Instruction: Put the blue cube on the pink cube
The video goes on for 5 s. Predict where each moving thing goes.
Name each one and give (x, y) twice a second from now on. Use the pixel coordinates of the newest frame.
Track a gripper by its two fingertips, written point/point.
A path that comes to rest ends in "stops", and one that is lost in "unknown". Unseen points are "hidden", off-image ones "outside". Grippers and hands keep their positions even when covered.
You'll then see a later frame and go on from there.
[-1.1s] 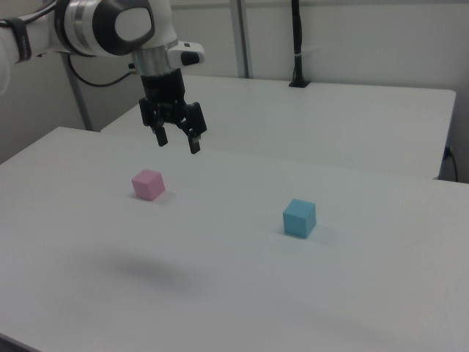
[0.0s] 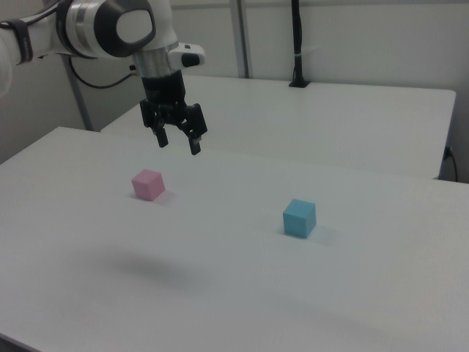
blue cube: (300, 218) (300, 218) (299, 216) (298, 214) (297, 211) (275, 199) (219, 175) (163, 150) (147, 150) (145, 159) (143, 167)
gripper: (196, 153)/(167, 146) (239, 162)/(208, 155) (285, 198)/(256, 190) (310, 213)/(281, 205) (311, 224)/(283, 217) (311, 194)/(292, 190) (232, 140)/(213, 137) (166, 144)/(150, 141) (156, 171)/(140, 169) (150, 172)/(136, 170) (154, 172)/(141, 170)

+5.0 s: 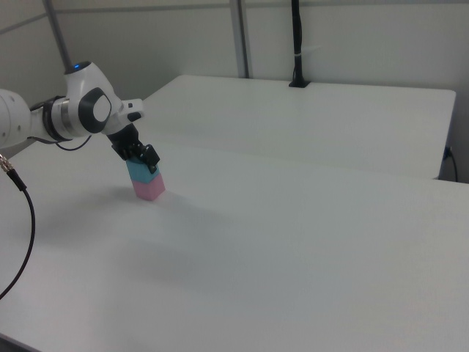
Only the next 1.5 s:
gripper: (154, 172)/(141, 169) (160, 166)/(141, 159) (174, 135)/(154, 126) (190, 141)/(167, 132)

